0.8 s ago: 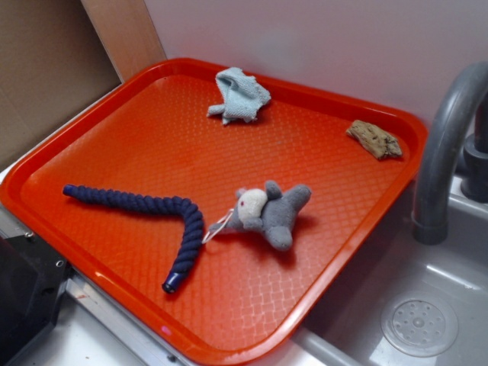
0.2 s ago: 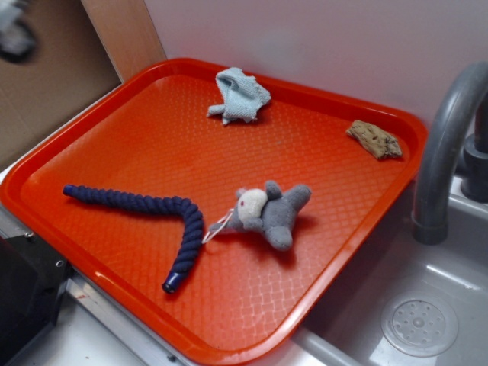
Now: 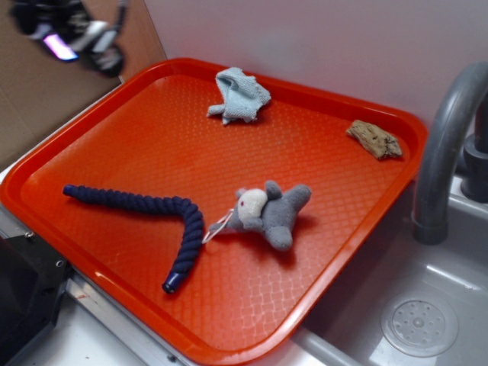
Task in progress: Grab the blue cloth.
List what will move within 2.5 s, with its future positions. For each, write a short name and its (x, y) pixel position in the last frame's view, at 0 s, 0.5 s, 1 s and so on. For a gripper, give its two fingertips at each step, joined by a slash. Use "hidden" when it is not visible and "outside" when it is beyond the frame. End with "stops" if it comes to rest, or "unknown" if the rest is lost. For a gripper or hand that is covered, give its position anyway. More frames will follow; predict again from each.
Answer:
light blue cloth: (239, 96) (239, 96) (242, 96) (245, 94) (230, 90) (175, 66)
robot's right gripper: (78, 53)/(113, 63) (149, 66)/(187, 76) (172, 78)/(209, 90) (227, 100)/(265, 114) (222, 100)/(244, 107) (149, 68)/(163, 71)

